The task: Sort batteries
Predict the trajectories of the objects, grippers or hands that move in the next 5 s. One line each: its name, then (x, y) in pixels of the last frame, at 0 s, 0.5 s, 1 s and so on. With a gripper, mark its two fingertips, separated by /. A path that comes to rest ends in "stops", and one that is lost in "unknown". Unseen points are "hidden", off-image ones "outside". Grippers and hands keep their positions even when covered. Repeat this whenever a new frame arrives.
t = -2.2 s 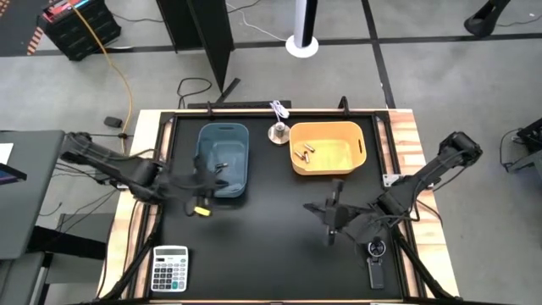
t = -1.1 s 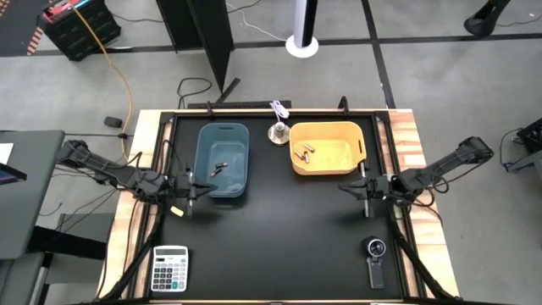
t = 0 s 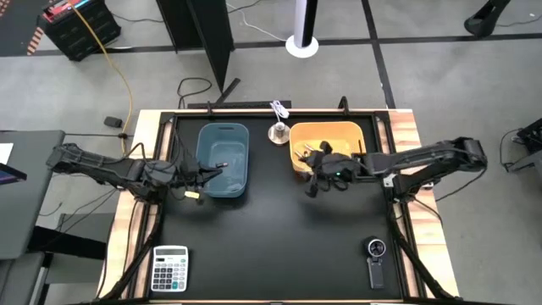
blue plastic bin: (222, 160) (222, 160) (222, 160) (222, 160) (222, 160) (222, 160) (222, 160) (222, 161) (222, 162) (224, 167) (228, 174)
yellow plastic bin: (328, 148) (328, 148) (328, 148) (316, 154) (309, 175) (309, 185) (309, 184) (307, 184) (298, 186) (293, 187) (292, 185)
left gripper: (223, 172)/(222, 169) (223, 172)/(222, 169) (223, 173)/(222, 170) (222, 175)/(221, 173) (222, 177)/(221, 175) (222, 181)/(221, 179) (222, 183)/(221, 180) (224, 191)/(223, 188) (225, 195)/(224, 191) (229, 201)/(228, 196) (237, 209)/(236, 205)
right gripper: (298, 160)/(300, 158) (294, 169)/(299, 160) (298, 175)/(302, 168) (292, 182)/(294, 177) (301, 208)/(300, 204) (306, 220)/(303, 216) (302, 222)/(300, 218) (299, 222)/(298, 218) (306, 223)/(304, 219) stops

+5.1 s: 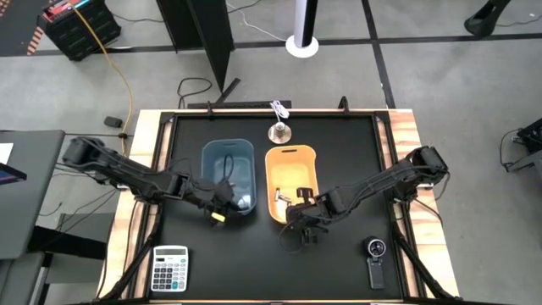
blue plastic bin: (229, 176) (236, 183) stops
left gripper: (239, 211)/(238, 207) (244, 219)/(245, 214) (247, 222)/(251, 211) (247, 220)/(249, 212) (249, 213)/(250, 210) (240, 206)/(240, 203) (229, 199)/(229, 196) (221, 193)/(221, 190) (218, 189)/(218, 187) (214, 187)/(214, 185) (212, 187)/(212, 186)
right gripper: (304, 221)/(302, 218) (300, 219)/(299, 215) (297, 219)/(296, 215) (297, 219)/(296, 215) (296, 220)/(296, 214) (301, 213)/(300, 208) (306, 204)/(305, 201) (314, 195)/(314, 193) (328, 186)/(328, 184) (334, 180)/(334, 178) (337, 179)/(337, 177)

